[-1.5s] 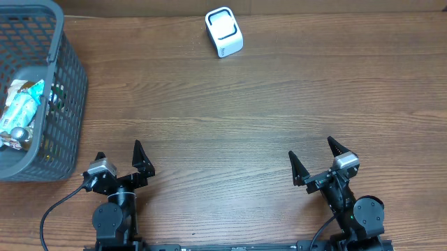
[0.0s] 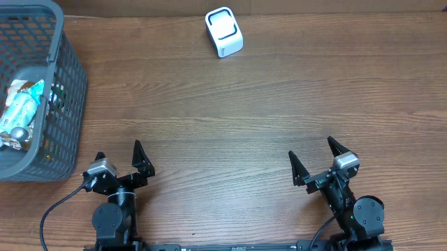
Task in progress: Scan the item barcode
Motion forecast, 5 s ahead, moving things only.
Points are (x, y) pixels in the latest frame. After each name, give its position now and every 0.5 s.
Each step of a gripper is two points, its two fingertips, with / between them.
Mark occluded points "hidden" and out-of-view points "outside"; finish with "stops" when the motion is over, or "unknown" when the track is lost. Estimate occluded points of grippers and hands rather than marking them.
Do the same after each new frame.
robot's left gripper: (103, 153)/(136, 142) (87, 141)/(125, 134) (26, 161)/(84, 150) outside/(65, 152) (12, 124)/(82, 118) (67, 84)/(120, 80) (92, 87)/(117, 84) (62, 87)/(97, 79) (57, 69)/(92, 61) (37, 52)/(73, 44) outside/(36, 43)

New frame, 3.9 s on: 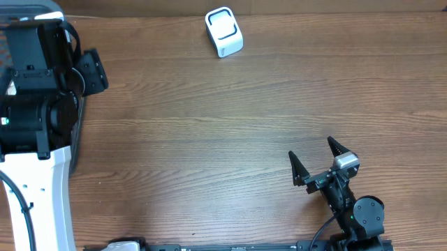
yellow bottle with silver cap: hidden hidden hidden (23, 137) (23, 137) (23, 137) (23, 137) (22, 129) (14, 88) (14, 51) (72, 49)
robot's left gripper: (57, 71)/(92, 63) (42, 54)/(78, 47) (5, 52)/(43, 42) outside/(6, 45) outside/(32, 95) (18, 140)/(54, 121) (29, 142)/(48, 132) (33, 137)/(42, 131) (2, 96)/(12, 90) outside (38, 44)/(50, 40)

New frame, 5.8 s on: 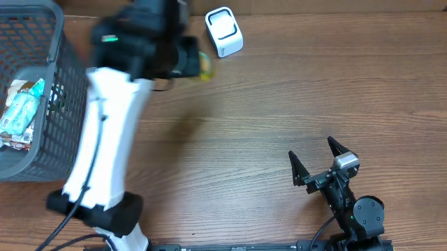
yellow bottle with silver cap: (197, 66) (248, 105) (252, 116) stops
robot's left gripper: (187, 65)/(199, 63) (243, 104)/(253, 105) (246, 111)/(256, 112) (242, 111)/(260, 113) (235, 109)/(268, 114) (230, 97)/(265, 103) (188, 47)/(229, 51) (45, 30)/(88, 12) outside/(29, 30) outside/(27, 50) outside/(13, 65)

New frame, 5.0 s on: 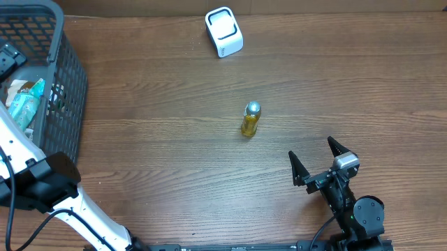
white jar with green lid: (55, 97) (55, 97) (55, 97) (55, 97) hidden hidden (140, 32) (186, 83) (210, 118) (214, 122) (214, 121)
small teal tissue pack: (38, 89) (38, 89) hidden hidden hidden hidden (151, 107) hidden hidden hidden hidden
robot's left gripper: outside/(14, 66) (13, 99)/(44, 74) (29, 106)/(57, 83) (43, 114)/(67, 94) (45, 110)/(63, 95) outside/(9, 28) (75, 27)/(98, 12) (178, 81)/(201, 78) (202, 114)/(223, 115) (203, 117)/(224, 117) (199, 117)/(228, 117)

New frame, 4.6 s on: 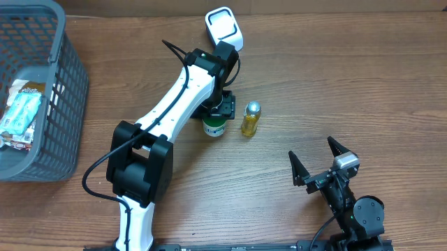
small teal tissue pack: hidden hidden hidden (200, 85) (202, 87) (200, 91) (196, 95) (197, 96) (195, 97) (189, 99) (184, 100)
robot's left gripper: (202, 117)/(226, 117) (198, 117)/(229, 117) (194, 100)/(228, 99) (179, 59)/(196, 55) (197, 74)/(198, 73) (194, 92)/(196, 92) (170, 94)/(180, 97) (194, 83)/(206, 81) (191, 95)/(198, 94) (182, 91)/(193, 90) (181, 96)/(192, 96)

